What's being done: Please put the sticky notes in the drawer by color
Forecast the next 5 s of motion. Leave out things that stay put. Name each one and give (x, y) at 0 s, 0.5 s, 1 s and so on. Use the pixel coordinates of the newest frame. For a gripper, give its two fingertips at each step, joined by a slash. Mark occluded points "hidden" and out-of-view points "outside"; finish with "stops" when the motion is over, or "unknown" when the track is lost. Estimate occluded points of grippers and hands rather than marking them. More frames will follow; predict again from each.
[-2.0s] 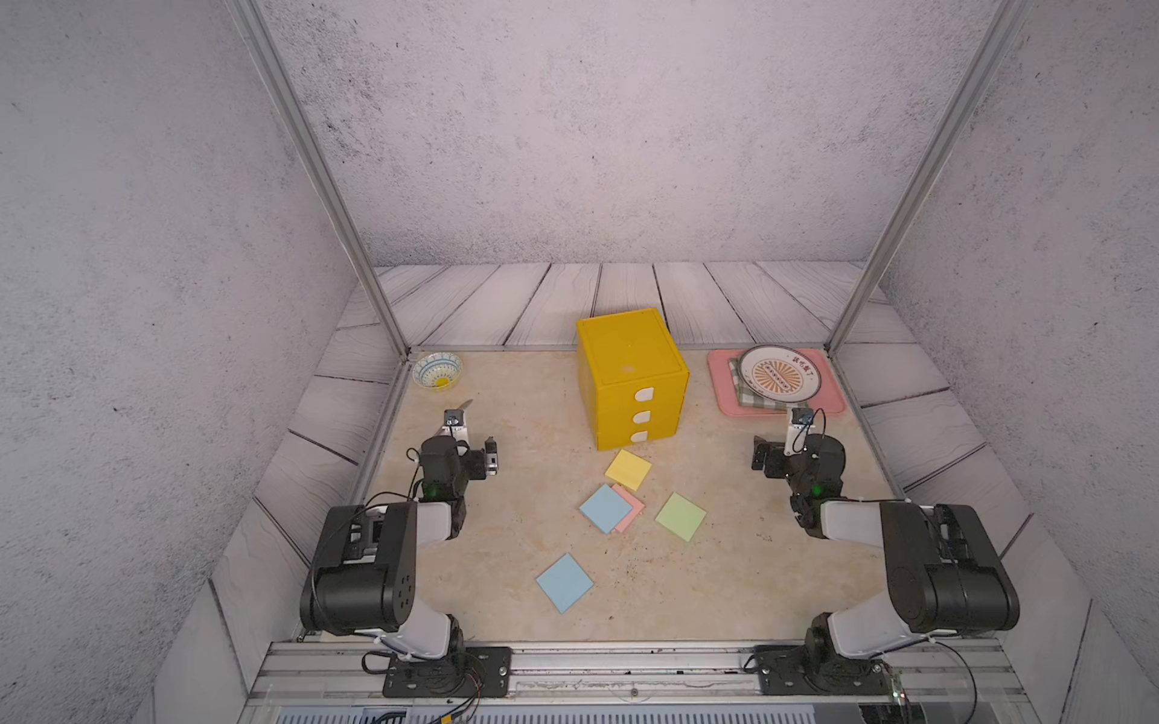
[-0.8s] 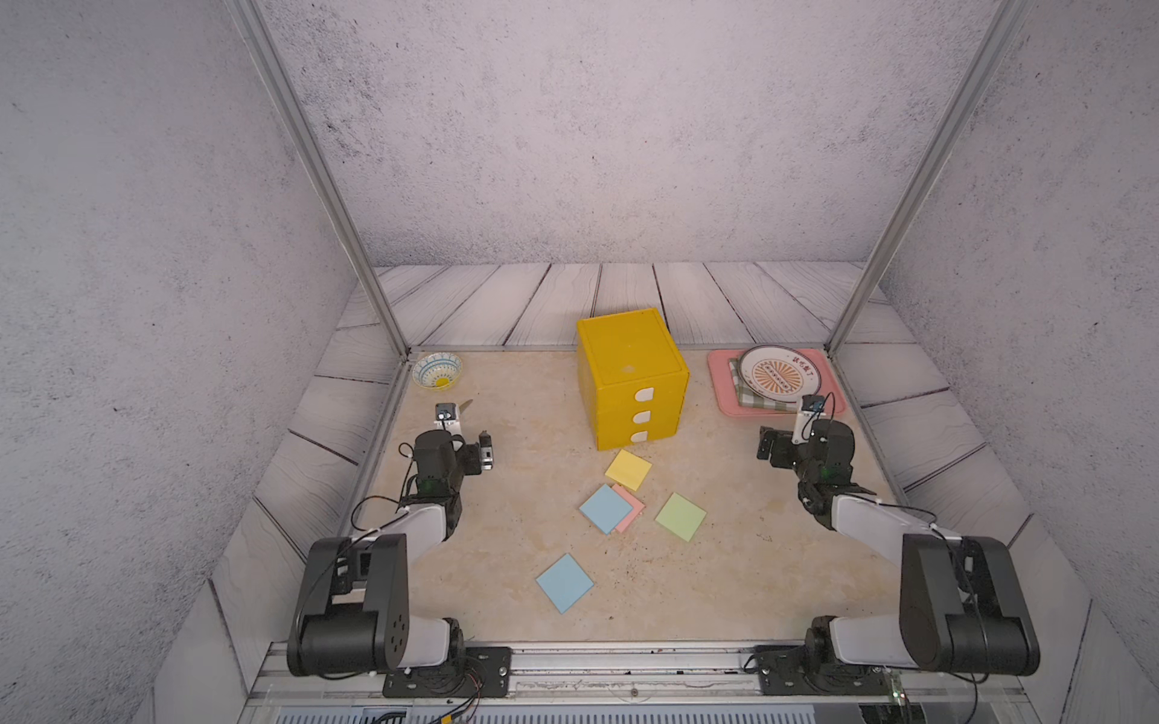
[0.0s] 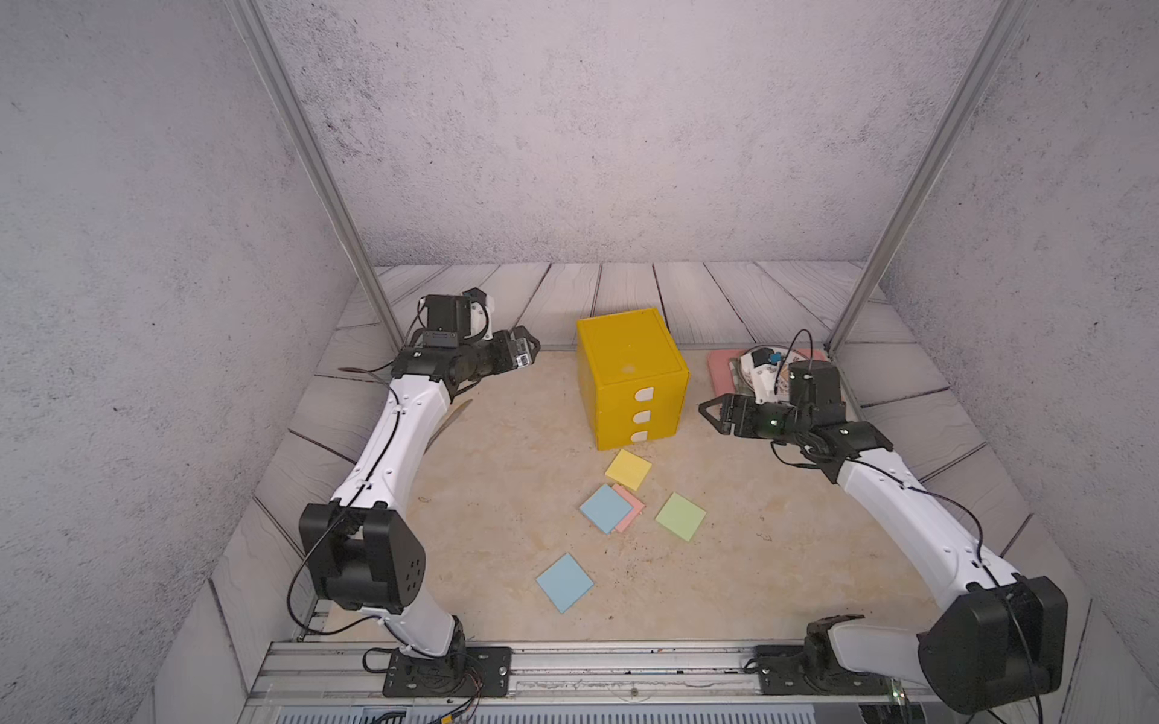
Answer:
robot's left gripper: (502, 357)/(539, 345) (565, 355)/(604, 349) (568, 359)/(608, 357) (570, 360)/(609, 357) stops
robot's right gripper: (700, 409)/(725, 412) (655, 404)/(678, 403) (634, 398)/(658, 395) (633, 400)/(656, 397) (638, 402)/(651, 400) (634, 402)/(661, 401) (633, 380)/(659, 380) (632, 387)/(657, 387) (630, 396)/(654, 396) stops

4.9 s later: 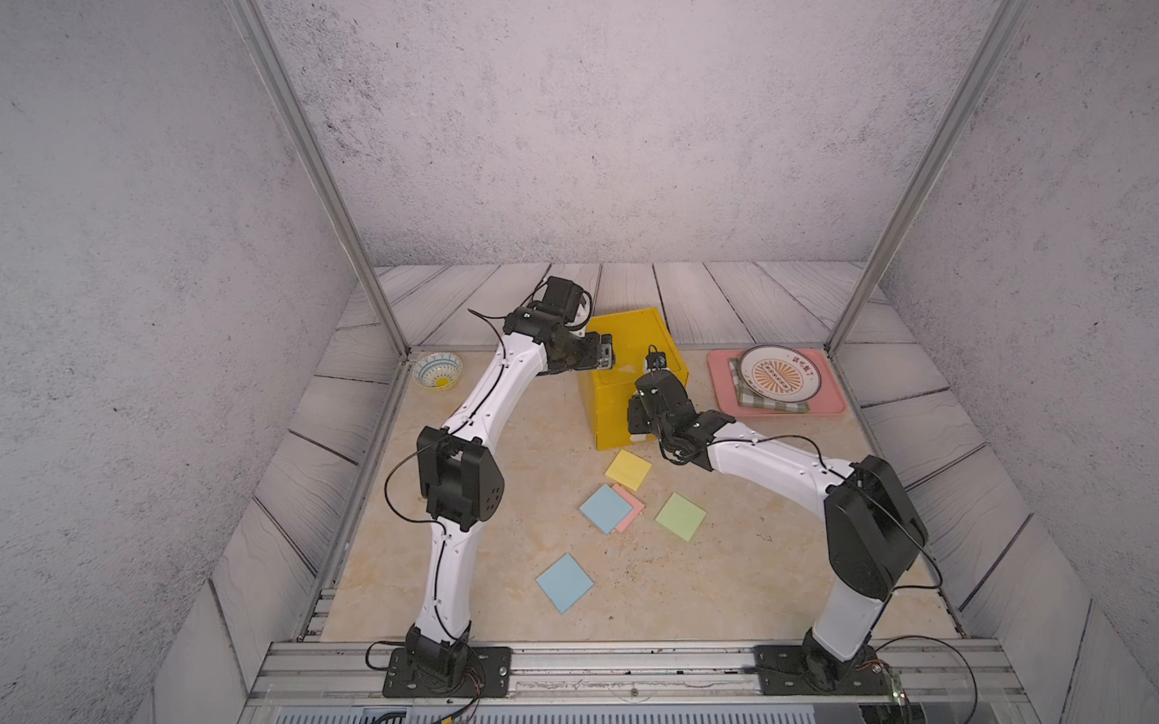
robot's right gripper: (634, 401)/(650, 401) (638, 403)/(652, 402) (651, 405)/(673, 404) (633, 399)/(657, 399) (634, 380)/(657, 384) (634, 389)/(655, 394) (632, 396)/(651, 401) (635, 394)/(652, 399) (644, 391)/(660, 395) (671, 393)/(688, 397) (699, 394)/(717, 398)

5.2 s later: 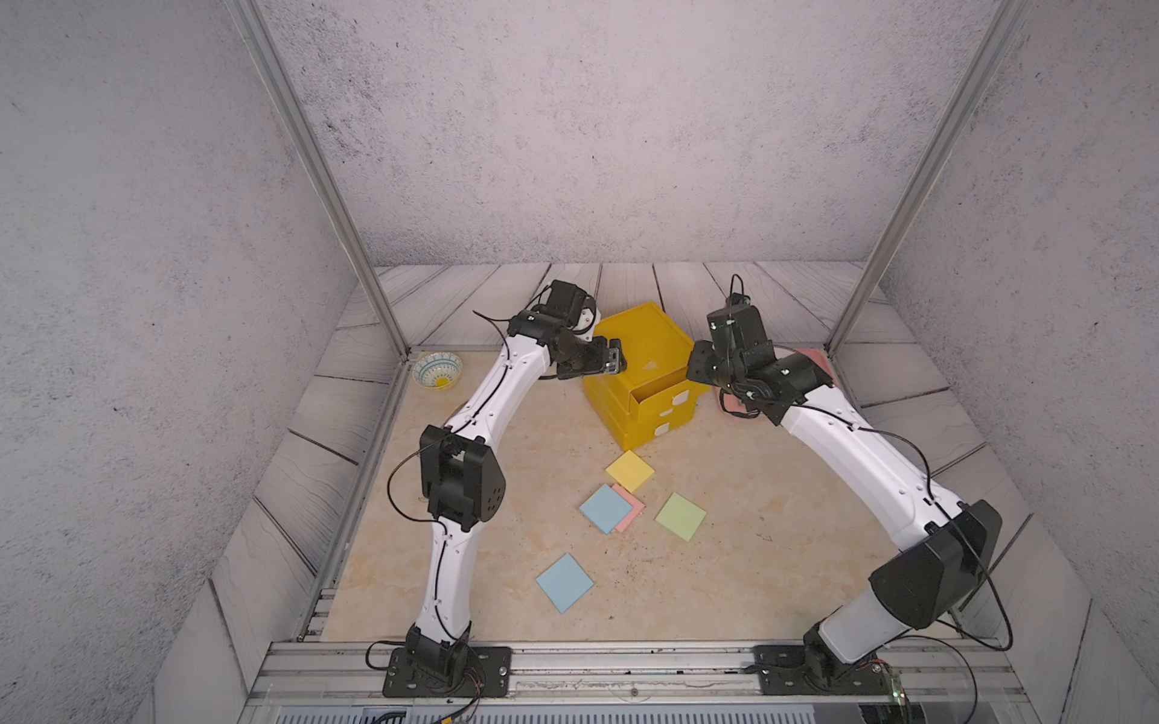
robot's left gripper: (587, 372)/(624, 367) (587, 372)/(625, 367) (588, 372)/(625, 367) (591, 372)/(627, 367) (590, 372)/(627, 367) (586, 371)/(624, 366) (561, 370)/(604, 367) (543, 402)/(587, 399) (536, 437)/(579, 432) (546, 438)/(588, 431) (547, 435)/(589, 428)
robot's right gripper: (694, 356)/(713, 360) (672, 370)/(676, 370) (675, 377)/(680, 377) (687, 391)/(692, 391) (686, 396)/(698, 395) (693, 385)/(716, 385) (710, 488)/(749, 487) (687, 510)/(727, 507) (672, 516)/(713, 505) (666, 526)/(707, 510) (677, 529)/(704, 518)

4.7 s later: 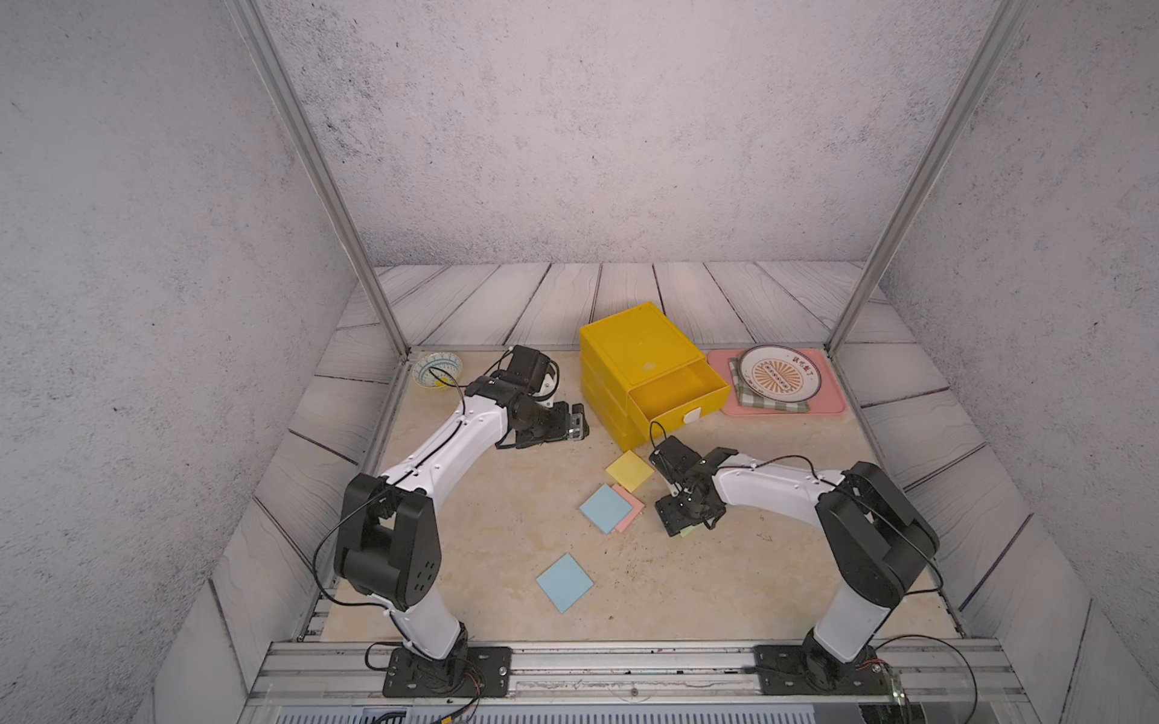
green sticky note pad: (685, 514) hidden hidden hidden hidden (679, 395) stops
blue sticky note pad: (605, 509) (605, 509) (605, 509) (605, 509) (605, 509) (605, 509) (605, 509) (607, 508) (609, 507) (612, 507) (575, 490)
robot's left gripper: (546, 438)/(588, 431) (549, 427)/(591, 420) (557, 407)/(598, 398) (556, 405)/(598, 397) (555, 406)/(597, 399) (550, 424)/(593, 417) (550, 479)/(592, 472) (559, 511)/(599, 501) (581, 514)/(607, 506) (594, 504)/(598, 503) (535, 488)/(543, 484)
robot's right gripper: (669, 525)/(700, 511) (682, 522)/(710, 512) (679, 423)/(714, 413) (659, 388)/(691, 377) (654, 392)/(698, 375) (688, 476)/(714, 467) (655, 522)/(679, 517) (620, 509)/(642, 504) (618, 508)/(640, 503) (622, 512)/(647, 506) (620, 507)/(650, 500)

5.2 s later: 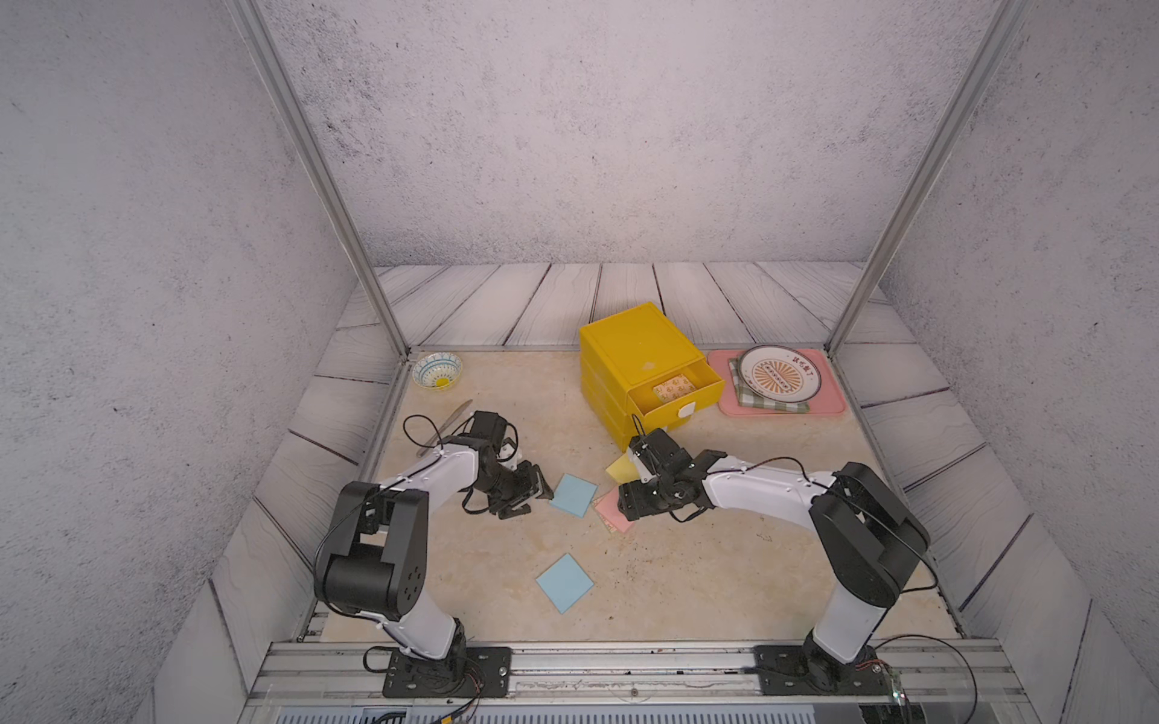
pink sticky note pad: (618, 509) (614, 507) (615, 507) (618, 507) (619, 507) (630, 505) (648, 503) (659, 498) (661, 496) hidden hidden
robot's left gripper: (530, 509)/(553, 495) (518, 498)/(556, 478) (542, 505)/(583, 492) (575, 512)/(599, 506) (592, 511)/(611, 506) (604, 509)/(620, 505) (635, 513)/(651, 510) (656, 514)/(677, 511) (601, 505)/(630, 499) (552, 505)/(580, 495) (548, 500)/(575, 489)
robot's right gripper: (619, 508)/(649, 501) (619, 508)/(637, 504) (641, 509)/(643, 508) (645, 512)/(654, 510) (654, 507)/(662, 505) (664, 514)/(671, 512) (677, 516)/(684, 515) (683, 518)/(694, 517) (656, 532)/(687, 530) (615, 530)/(652, 511) (605, 548)/(636, 518)

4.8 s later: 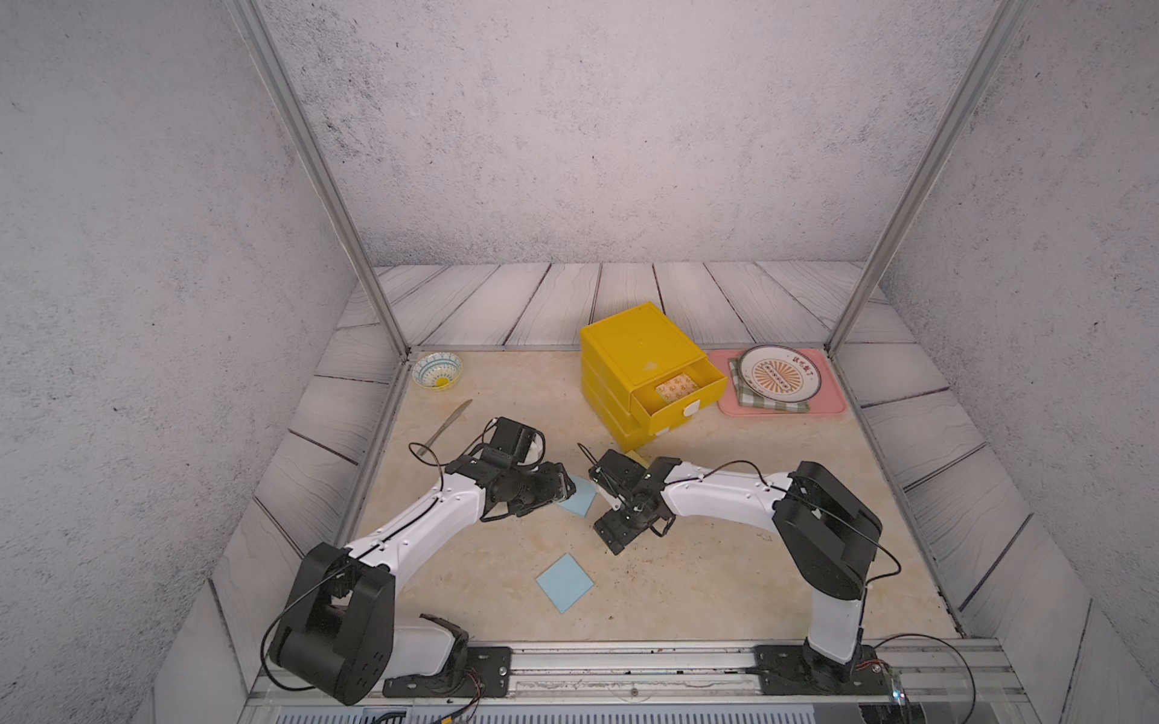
robot's left gripper: (547, 499)/(575, 488) (550, 497)/(577, 486) (548, 496)/(576, 485) (551, 490)/(579, 479) (555, 490)/(582, 478) (556, 490)/(583, 478) (556, 490)/(583, 478) (558, 489)/(585, 477) (559, 489)/(586, 477) (560, 488)/(587, 476) (582, 389)/(609, 378)
robot's right gripper: (607, 542)/(639, 514) (604, 550)/(635, 521) (615, 543)/(635, 524) (643, 422)/(671, 407) (670, 383)/(700, 373) (663, 385)/(701, 371) (667, 384)/(702, 372) (670, 384)/(692, 376) (677, 375)/(699, 368) (683, 386)/(705, 379) (684, 386)/(706, 379)

